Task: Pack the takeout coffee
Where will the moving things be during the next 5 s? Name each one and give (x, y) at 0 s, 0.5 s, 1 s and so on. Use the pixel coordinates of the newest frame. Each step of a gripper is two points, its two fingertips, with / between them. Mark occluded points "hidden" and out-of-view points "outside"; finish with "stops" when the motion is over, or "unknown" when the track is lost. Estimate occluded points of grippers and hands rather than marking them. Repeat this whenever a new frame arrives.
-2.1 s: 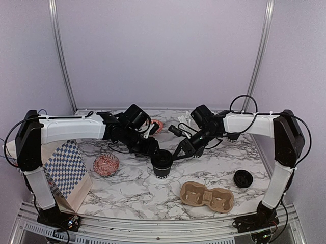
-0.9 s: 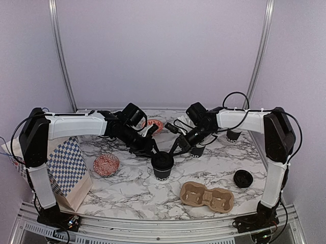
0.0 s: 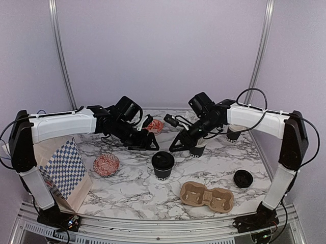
black coffee cup with lid: (162, 165) (162, 165) (159, 164) (157, 162) (157, 162) (157, 162) (157, 162) (156, 162) stops
robot's left gripper: (146, 149)/(158, 149) (147, 149)/(159, 150) (145, 154)/(156, 156) (142, 154)/(154, 155) (148, 148)/(159, 149) (150, 151)/(158, 152) (149, 151)/(157, 151) (149, 151)/(155, 151) (146, 153)/(153, 153) stops
robot's right gripper: (170, 151)/(172, 148) (176, 166)/(177, 163) (173, 161)/(174, 158) (171, 155)/(173, 152) (171, 161)/(174, 156) (165, 164)/(169, 159) (165, 164)/(169, 160) (169, 169)/(174, 164) (171, 159)/(172, 155) (162, 170)/(161, 165) (162, 169)/(162, 164)

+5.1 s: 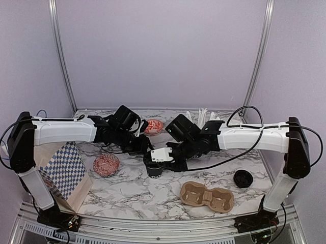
black coffee cup with lid: (154, 164) (154, 163) (153, 164) (154, 164) (154, 165) (153, 167) (153, 165) (187, 128) (223, 90) (245, 119) (252, 135)
robot's left gripper: (146, 153)/(154, 153) (147, 153)/(154, 153) (147, 152)/(154, 152) (142, 151)/(154, 152) (128, 123)/(143, 122) (124, 124)/(140, 124) (123, 124)/(139, 124) (122, 121)/(137, 121) (124, 121)/(139, 121) (127, 126)/(142, 127) (128, 127)/(143, 129)
robot's right gripper: (162, 169)/(162, 164) (159, 167)/(159, 166) (156, 170)/(156, 166) (158, 174)/(158, 167) (153, 163)/(155, 147) (152, 169)/(153, 154) (152, 165)/(153, 153) (173, 88)/(179, 77) (222, 85)/(233, 79) (244, 117)/(255, 113) (250, 129)/(261, 127)

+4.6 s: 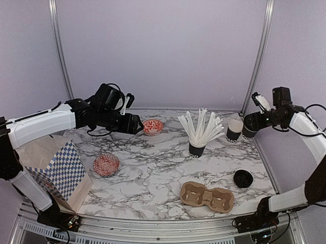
black coffee cup with lid: (251, 127) (252, 138) (251, 139) stops
black paper cup with white interior: (234, 131) (234, 131) (234, 131) (234, 131) (232, 128) (228, 119) (223, 110) (211, 88) (166, 115) (156, 156) (159, 169)
robot's left gripper: (128, 126)/(143, 128) (128, 127)/(143, 129) (129, 129)/(143, 131) (129, 129)/(143, 131) (129, 130)/(143, 132) (129, 130)/(143, 132) (130, 129)/(144, 131) (124, 121)/(143, 124) (112, 113)/(132, 116) (111, 112)/(130, 114) (115, 115)/(132, 117)
robot's right gripper: (247, 122)/(258, 119) (249, 130)/(260, 129) (245, 133)/(258, 133) (246, 123)/(257, 121) (230, 125)/(237, 123) (229, 130)/(232, 129) (227, 125)/(227, 125) (213, 83)/(213, 83) (160, 108)/(160, 108) (157, 166)/(157, 166) (161, 175)/(161, 175)

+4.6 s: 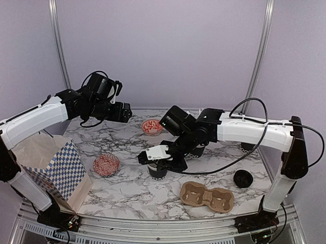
black plastic lid: (243, 178) (243, 178) (243, 178) (243, 178) (243, 178) (243, 178) (243, 178) (247, 171) (248, 162) (245, 156) (239, 152)
black plastic lid: (243, 179) (243, 179) (243, 179) (243, 179) (243, 179) (243, 179) (243, 179) (246, 172) (247, 163) (244, 157) (238, 153)
robot's left gripper: (112, 113)/(131, 114) (115, 115)/(133, 117) (116, 116)/(133, 118) (122, 118)/(137, 120) (126, 119)/(141, 122) (126, 119)/(141, 122) (126, 120)/(141, 123) (127, 121)/(141, 124) (128, 121)/(142, 125) (133, 122)/(147, 127) (158, 125)/(169, 138)
robot's right gripper: (158, 170)/(158, 170) (162, 178)/(162, 176) (166, 178)/(163, 167) (209, 171)/(209, 162) (238, 179)/(241, 170) (240, 188)/(243, 181) (240, 185)/(241, 183) (243, 178)/(244, 177) (244, 166)/(244, 166) (242, 159)/(242, 159) (237, 156)/(237, 156)

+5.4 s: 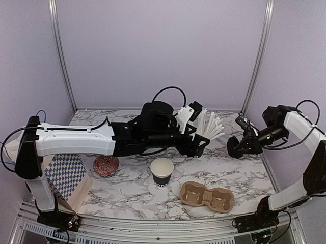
black plastic lid: (235, 147) (235, 146) (235, 146) (235, 145) (235, 142) (237, 139) (237, 134) (221, 127) (205, 112) (203, 112) (204, 110)
black plastic lid: (233, 147) (233, 147) (233, 146) (234, 146) (233, 143) (232, 155) (230, 169) stops
robot's left gripper: (196, 131)/(209, 142) (215, 137)/(231, 144) (222, 140)/(233, 144) (222, 142)/(232, 146) (222, 144)/(232, 147) (219, 150)/(228, 153) (211, 147)/(224, 153) (195, 110)/(211, 130) (189, 111)/(202, 130) (188, 102)/(202, 117) (195, 107)/(206, 121)
robot's right gripper: (235, 151)/(235, 151) (235, 151)/(235, 151) (235, 152)/(235, 151) (235, 151)/(235, 150) (236, 150)/(236, 149) (238, 145)/(238, 145) (237, 144)/(237, 144) (226, 134)/(225, 132) (211, 117)/(210, 116) stops

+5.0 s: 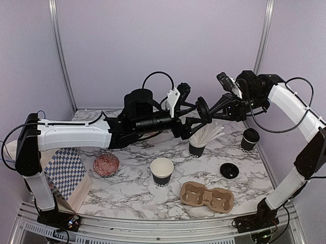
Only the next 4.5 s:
black plastic lid: (204, 110) (204, 109) (204, 110) (203, 111) (196, 117) (179, 133) (163, 152) (159, 161) stops
robot's left gripper: (195, 108)/(206, 122) (197, 107)/(209, 121) (193, 107)/(207, 120) (196, 108)/(207, 122) (193, 113)/(202, 125) (171, 127)/(181, 138) (151, 152)/(160, 164) (152, 153)/(161, 165) (153, 156)/(163, 167) (152, 157)/(162, 167)
robot's right gripper: (209, 116)/(208, 115) (209, 116)/(208, 115) (208, 117)/(207, 116) (208, 117)/(207, 116) (208, 118)/(205, 116) (205, 133)/(203, 128) (198, 132)/(200, 124) (198, 136)/(199, 128) stops

